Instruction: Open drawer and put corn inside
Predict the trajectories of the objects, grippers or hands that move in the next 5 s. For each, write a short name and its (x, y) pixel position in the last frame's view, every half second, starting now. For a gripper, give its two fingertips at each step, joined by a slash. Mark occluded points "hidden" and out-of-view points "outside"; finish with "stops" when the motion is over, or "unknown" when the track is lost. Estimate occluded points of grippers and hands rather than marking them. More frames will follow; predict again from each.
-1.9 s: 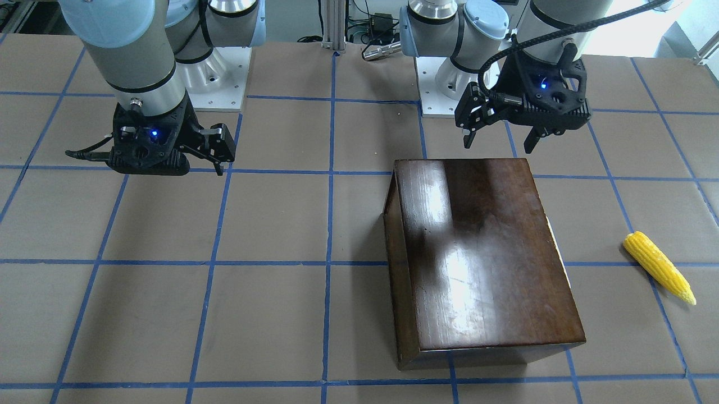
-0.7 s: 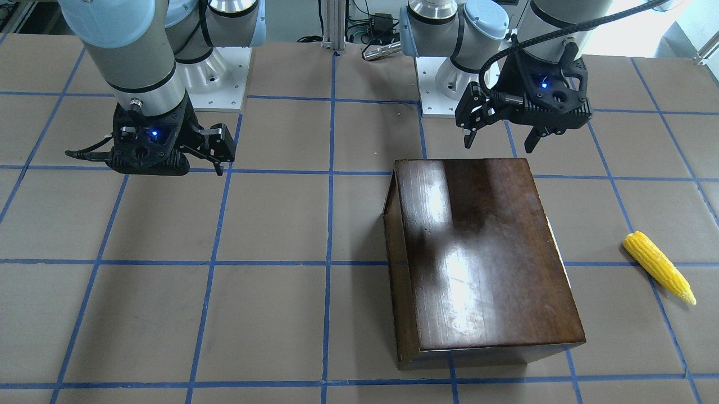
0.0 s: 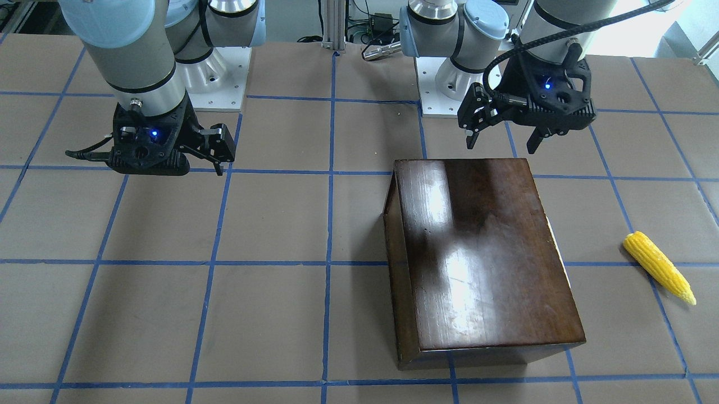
robot's left gripper: (525, 151)/(470, 146) (549, 156)/(493, 153) (597, 192)/(547, 189) (615, 217)/(575, 212) (609, 233)/(574, 226) (592, 242)/(561, 236) (586, 244)/(555, 239) (583, 246)/(552, 240) (579, 248)/(550, 242) (575, 247)/(545, 241) (571, 247)/(542, 242)

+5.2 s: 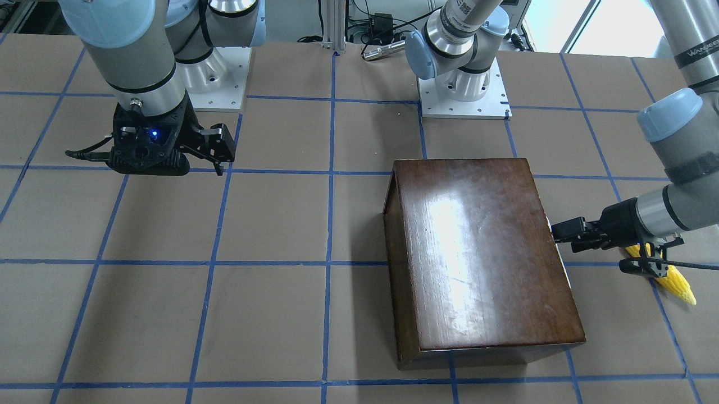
wooden drawer: hidden hidden hidden (530, 251) (537, 251) (544, 251) (553, 252) (564, 252) (574, 252) (578, 252) (581, 252)
robot's left gripper: (569, 248)/(540, 242) (570, 248)/(541, 243) (574, 245)/(544, 242) (578, 244)/(547, 241) (583, 245)/(553, 242) (592, 243)/(562, 241) (601, 241)/(570, 240) (610, 238)/(581, 238) (617, 236)/(589, 236) (621, 235)/(592, 235) (636, 231)/(604, 232)

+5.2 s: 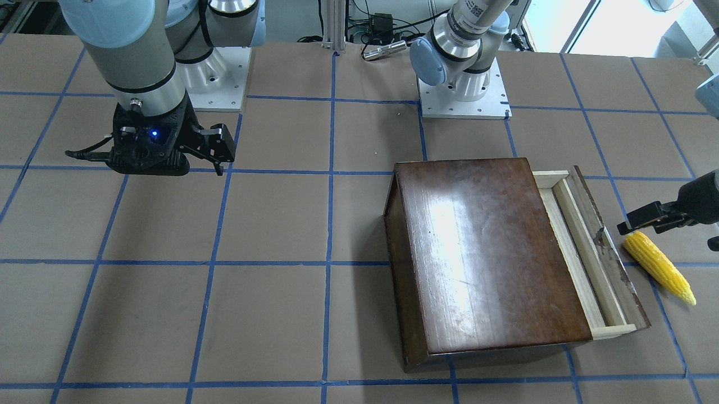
yellow corn cob: (659, 267) (659, 267) (659, 267) (659, 267) (659, 267) (659, 267) (669, 263) (682, 258) (667, 249) (641, 240) (588, 238)
robot's left gripper: (651, 230)/(618, 231) (681, 241)/(644, 245) (688, 243)/(655, 252) (678, 248)/(648, 259) (668, 256)/(639, 266) (662, 260)/(639, 267) (658, 263)/(647, 266) (673, 256)/(664, 259) (678, 240)/(667, 241) (623, 233)/(610, 232) (589, 231)/(576, 230)

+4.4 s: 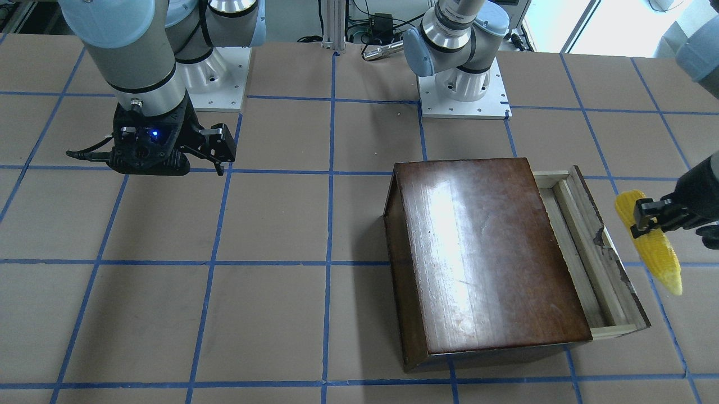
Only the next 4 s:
yellow corn cob: (649, 240) (594, 238) (584, 238) (579, 240) (575, 244) stops
robot's left gripper: (633, 234)/(619, 233) (591, 231)/(578, 230) (583, 231)/(570, 230) (584, 231)/(565, 231) (600, 229)/(558, 228) (608, 220)/(560, 219) (562, 192)/(508, 194) (507, 149)/(451, 148) (522, 125)/(467, 125)

